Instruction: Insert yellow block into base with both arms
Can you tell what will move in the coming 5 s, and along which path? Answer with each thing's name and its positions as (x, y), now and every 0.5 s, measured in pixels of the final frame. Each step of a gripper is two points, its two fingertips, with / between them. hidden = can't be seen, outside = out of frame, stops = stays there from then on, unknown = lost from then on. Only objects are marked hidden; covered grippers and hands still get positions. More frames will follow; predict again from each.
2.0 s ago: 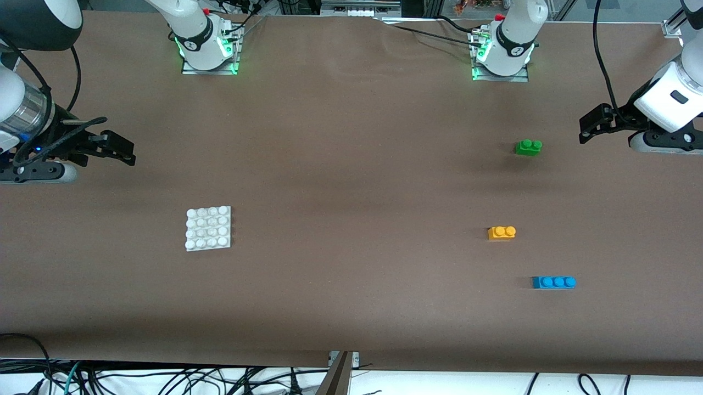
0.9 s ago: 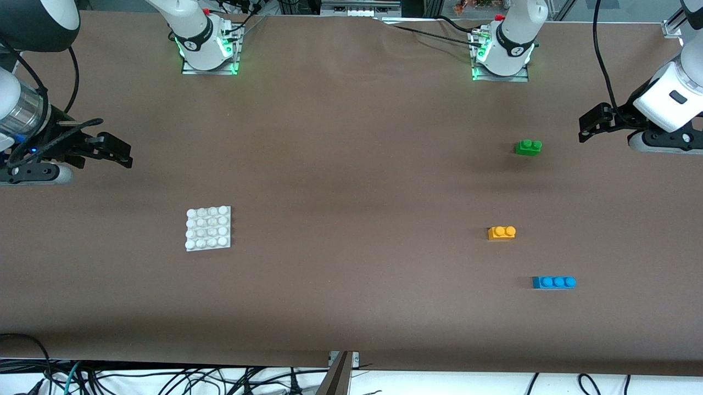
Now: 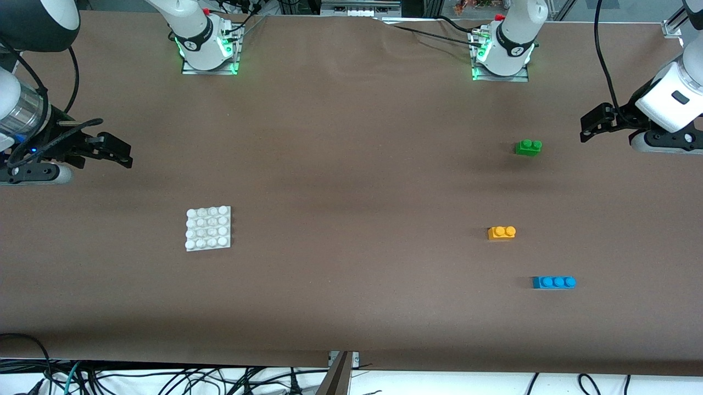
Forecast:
robot's right gripper: (85, 164)/(128, 164) (85, 164)/(128, 164) (85, 164)/(129, 164) (85, 164)/(129, 164) (86, 165)/(129, 164) (86, 165)/(130, 163) (89, 161)/(132, 157) (127, 183)/(164, 180) (157, 208)/(189, 205) (161, 220)/(191, 217) (165, 226)/(194, 225)

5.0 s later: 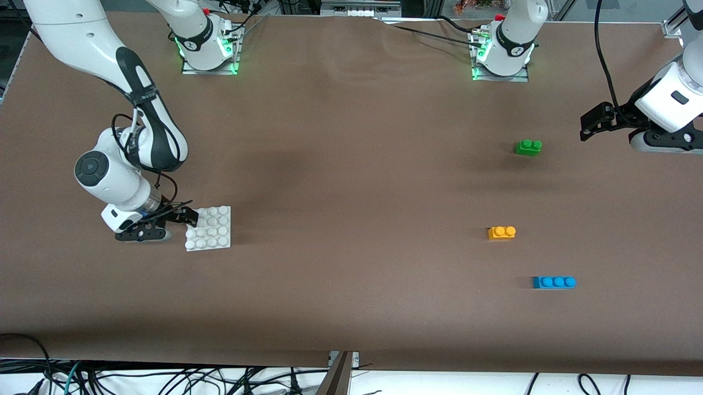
white studded base: (209, 228) (209, 228) (209, 228) (209, 228) (209, 228) (209, 228) (207, 229) (214, 229) (237, 228) (263, 226) (298, 227)
robot's right gripper: (165, 226)/(194, 224) (171, 230)/(199, 230) (180, 233)/(207, 233) (177, 234)/(204, 233) (178, 234)/(205, 232) (179, 234)/(205, 232) (185, 235)/(204, 234) (191, 235)/(210, 233) (215, 236)/(234, 233) (242, 234)/(261, 231) (275, 232)/(294, 231)

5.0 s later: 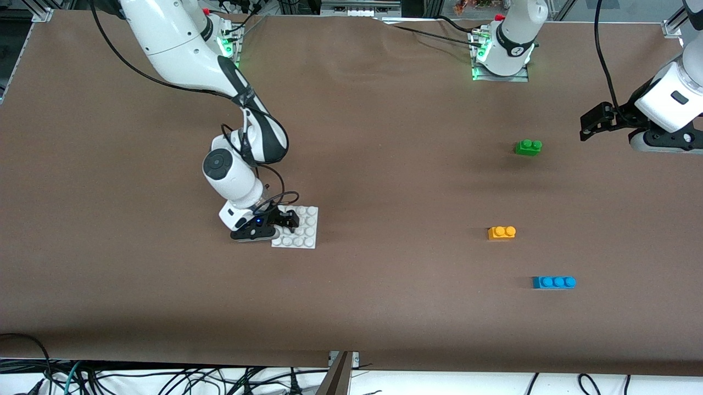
white studded base: (295, 227) (329, 219) (356, 210) (376, 204) stops
robot's left gripper: (583, 136)/(628, 139) (583, 136)/(628, 139) (583, 136)/(628, 139) (583, 136)/(628, 139) (583, 136)/(628, 139) (580, 139)/(624, 141) (544, 181)/(583, 184) (515, 222)/(548, 226) (490, 236)/(520, 239) (485, 234)/(514, 238) (487, 232)/(508, 235)
robot's right gripper: (273, 233)/(292, 231) (309, 223)/(328, 221) (336, 215)/(355, 213) (358, 209)/(377, 206) (357, 210)/(380, 207) (345, 218)/(373, 217) (274, 219)/(306, 219) (162, 181)/(199, 180) (109, 155)/(150, 152) (107, 152)/(148, 150) (92, 150)/(134, 149)

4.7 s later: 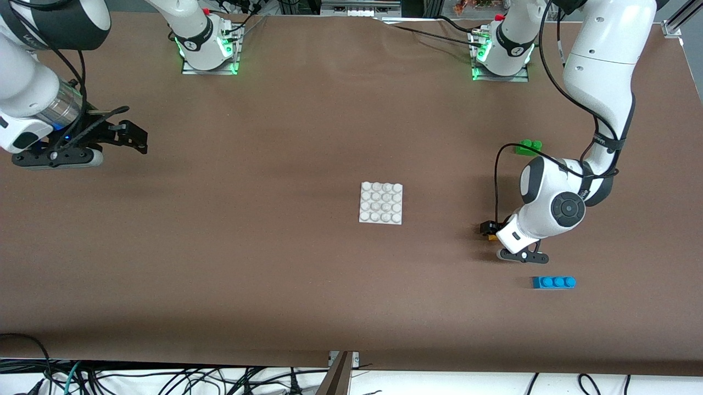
yellow block: (502, 233) hidden hidden (388, 195) stops
robot's left gripper: (485, 232)/(512, 236) (487, 235)/(507, 238) (439, 228)/(461, 231) (382, 199)/(404, 202) (376, 194)/(396, 196) (371, 195)/(391, 197) (370, 195)/(391, 196) (364, 193)/(392, 196) (396, 173)/(431, 174) (506, 180)/(546, 179) (579, 162)/(622, 166)
robot's right gripper: (102, 152)/(143, 151) (84, 146)/(127, 145) stops

